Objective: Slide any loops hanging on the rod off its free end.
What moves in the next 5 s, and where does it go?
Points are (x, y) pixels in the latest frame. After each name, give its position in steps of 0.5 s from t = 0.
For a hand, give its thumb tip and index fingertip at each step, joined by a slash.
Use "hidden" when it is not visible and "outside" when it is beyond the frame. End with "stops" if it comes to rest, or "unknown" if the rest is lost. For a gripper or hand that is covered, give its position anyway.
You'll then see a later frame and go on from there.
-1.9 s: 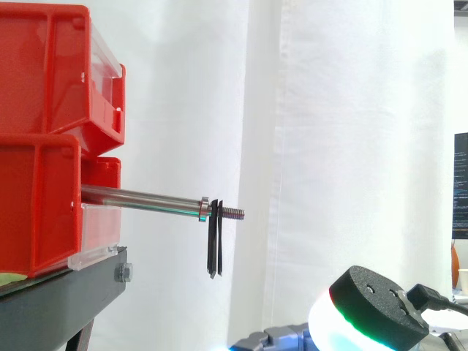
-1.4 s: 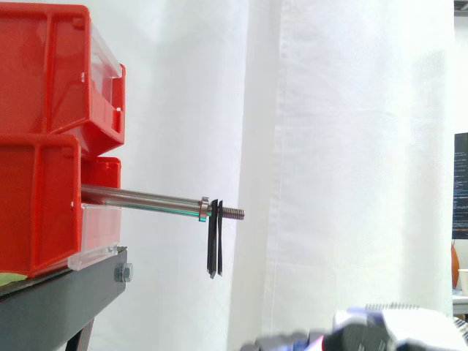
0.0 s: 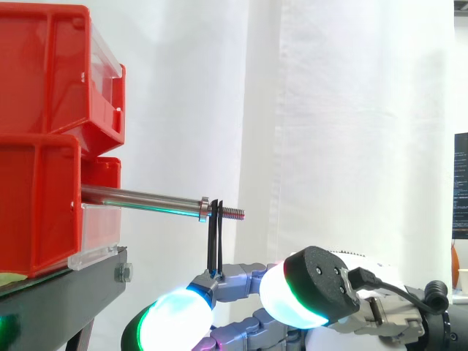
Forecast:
black rectangular loop: (211, 238) (211, 238) (211, 238) (211, 238) (211, 238) (211, 238) (212, 238) (212, 238) (216, 237) (219, 237) (227, 235)
black rectangular loop: (214, 239) (214, 239) (214, 239) (214, 239) (214, 239) (215, 239) (215, 239) (216, 238) (221, 238) (225, 238) (240, 233)
black rectangular loop: (220, 238) (220, 238) (220, 238) (220, 238) (220, 238) (220, 238) (220, 238) (221, 238) (225, 238) (230, 238) (244, 232)
five-fingered robot hand: (263, 292)/(203, 303) (254, 279)/(199, 287) (245, 266)/(195, 271) (236, 243)/(189, 248) (234, 238)/(187, 243) (234, 240)/(191, 246) (235, 242)/(197, 249) (236, 250)/(204, 257) (239, 254)/(214, 260) (235, 255)/(220, 260) (246, 254)/(235, 257)

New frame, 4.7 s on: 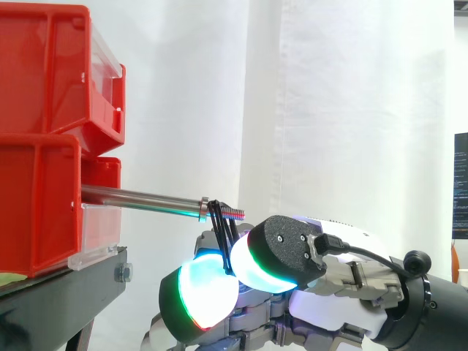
black rectangular loop: (220, 238) (232, 233) (244, 228) (227, 240) (224, 238) (211, 238) (212, 238) (214, 238) (215, 240) (218, 241) (225, 240)
black rectangular loop: (227, 238) (249, 229) (272, 221) (306, 311) (312, 276) (317, 243) (301, 211) (293, 178) (299, 144) (314, 179) (320, 177)
black rectangular loop: (232, 238) (253, 228) (273, 218) (310, 308) (315, 276) (321, 242) (305, 206) (300, 172) (312, 138) (318, 173) (323, 168)
five-fingered robot hand: (233, 258)/(223, 263) (254, 252)/(242, 254) (274, 245)/(262, 246) (317, 331)/(306, 334) (324, 298)/(316, 300) (331, 263)/(323, 268) (319, 225)/(313, 231) (310, 195)/(303, 199) (306, 174)/(296, 175) (298, 165)/(290, 163) (292, 153)/(288, 160)

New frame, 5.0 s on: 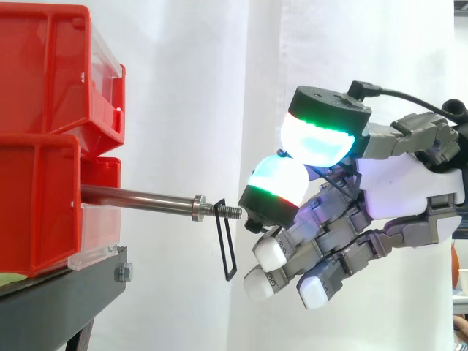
black rectangular loop: (225, 240) (218, 239) (221, 240) (224, 241) (216, 240) (220, 241) stops
black rectangular loop: (320, 177) (317, 186) (316, 177) (314, 169) (317, 174) (344, 238) (359, 264) (365, 272) stops
black rectangular loop: (323, 168) (320, 179) (318, 173) (316, 166) (319, 171) (346, 235) (361, 261) (367, 269) stops
five-fingered robot hand: (292, 153)/(288, 160) (294, 162)/(290, 165) (294, 162)/(290, 165) (294, 162)/(290, 165) (296, 167)/(292, 170) (327, 234)/(320, 235) (343, 265)/(334, 266) (350, 276)/(340, 276) stops

